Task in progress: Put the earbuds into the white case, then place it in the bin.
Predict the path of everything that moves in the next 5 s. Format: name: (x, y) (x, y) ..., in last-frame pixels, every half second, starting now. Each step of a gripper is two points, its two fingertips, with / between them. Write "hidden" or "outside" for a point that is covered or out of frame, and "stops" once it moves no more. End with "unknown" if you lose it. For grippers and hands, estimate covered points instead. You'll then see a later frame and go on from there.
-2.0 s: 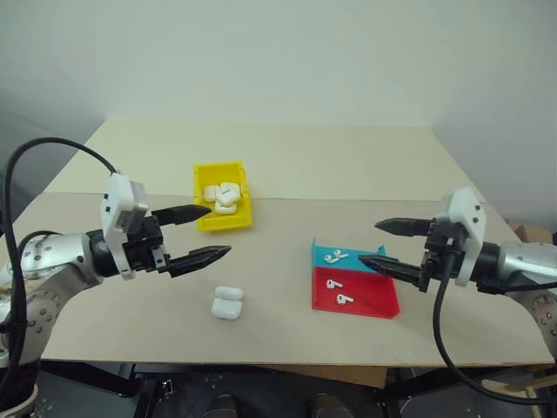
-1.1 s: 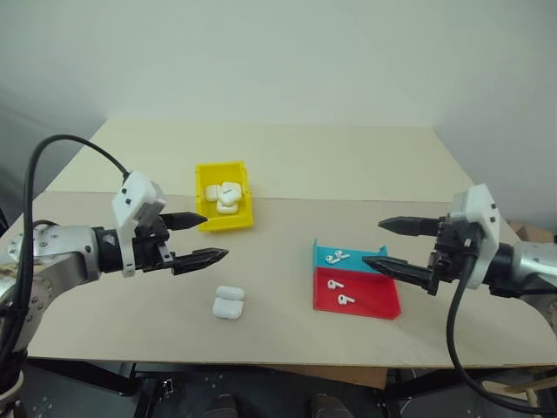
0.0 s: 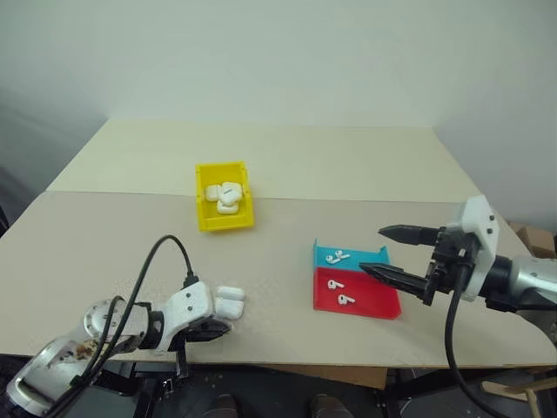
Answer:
white earbud case: (228, 303) (233, 286) (234, 283) (234, 283) (234, 283) (238, 280) (238, 281) (231, 276) (238, 264) (259, 256) (265, 256)
left gripper: (216, 320)/(231, 328) (214, 295)/(229, 301) (208, 290)/(210, 296) (219, 250)/(228, 288) (220, 259)/(229, 296) (229, 266)/(238, 298) (233, 271)/(241, 301) (226, 272)/(235, 293) (236, 255)/(247, 286) (261, 243)/(271, 283) (269, 242)/(279, 286)
right gripper: (378, 231)/(359, 265) (379, 232)/(359, 266) (377, 238)/(358, 272) (375, 235)/(355, 269) (375, 234)/(353, 266) (373, 233)/(352, 266) (372, 233)/(351, 266) (370, 236)/(349, 269) (363, 254)/(349, 282) (353, 276)/(347, 298) (347, 292)/(344, 309)

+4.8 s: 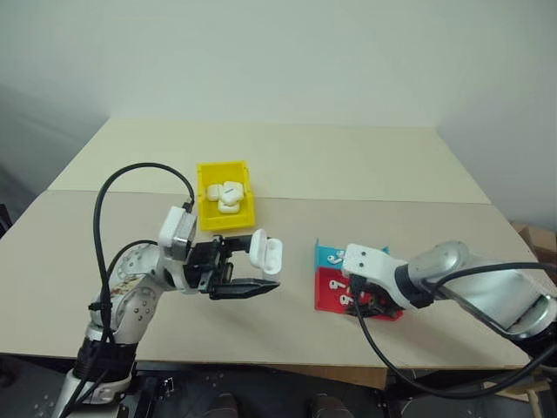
white earbud case: (266, 254) (263, 259) (260, 263) (269, 248) (278, 233) (283, 230) (283, 230) (272, 233) (259, 234) (253, 233) (252, 234)
white earbud: (345, 300) hidden hidden hidden (312, 183) (289, 211) (290, 220) (279, 225) (266, 226) (260, 223) (259, 225)
left gripper: (270, 240)/(280, 284) (267, 244)/(277, 290) (265, 247)/(274, 295) (273, 234)/(283, 280) (280, 220)/(292, 264) (284, 218)/(298, 262) (284, 219)/(297, 261) (274, 221)/(286, 263) (261, 223)/(273, 265) (257, 220)/(268, 262) (256, 222)/(268, 265)
right gripper: (347, 291)/(345, 311) (346, 293)/(344, 307) (345, 295)/(343, 304) (329, 234)/(324, 241) (312, 173)/(305, 179) (289, 200)/(281, 209) (292, 207)/(282, 226) (317, 211)/(310, 231) (333, 225)/(333, 243) (321, 245)/(328, 263) (323, 250)/(327, 264)

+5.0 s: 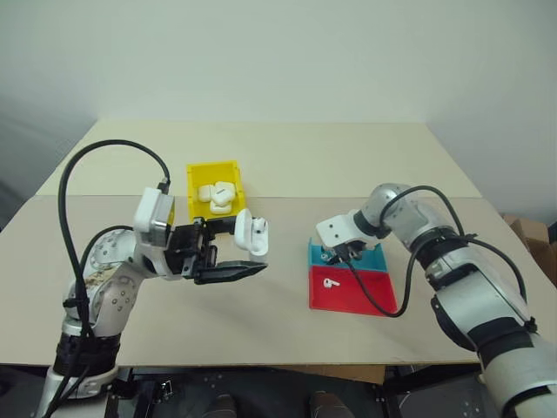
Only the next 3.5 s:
white earbud case: (252, 234) (252, 235) (265, 223) (290, 215) (292, 219) (295, 223) (306, 235) (278, 185)
white earbud: (259, 225) (259, 226) (272, 213) (297, 206) (298, 210) (299, 214) hidden hidden
white earbud: (327, 258) (328, 254) (344, 197) (295, 219) (299, 223) (302, 228) hidden hidden
left gripper: (256, 222)/(268, 265) (255, 224)/(267, 266) (269, 211)/(281, 253) (292, 203)/(305, 246) (295, 207)/(306, 248) (297, 212)/(307, 251) (303, 222)/(314, 257) (270, 176)/(291, 201)
right gripper: (323, 250)/(327, 264) (323, 249)/(326, 259) (345, 187)/(339, 198) (298, 203)/(290, 214) (313, 194)/(307, 203) (327, 185)/(324, 192) (294, 215)/(293, 220) (313, 180)/(312, 184)

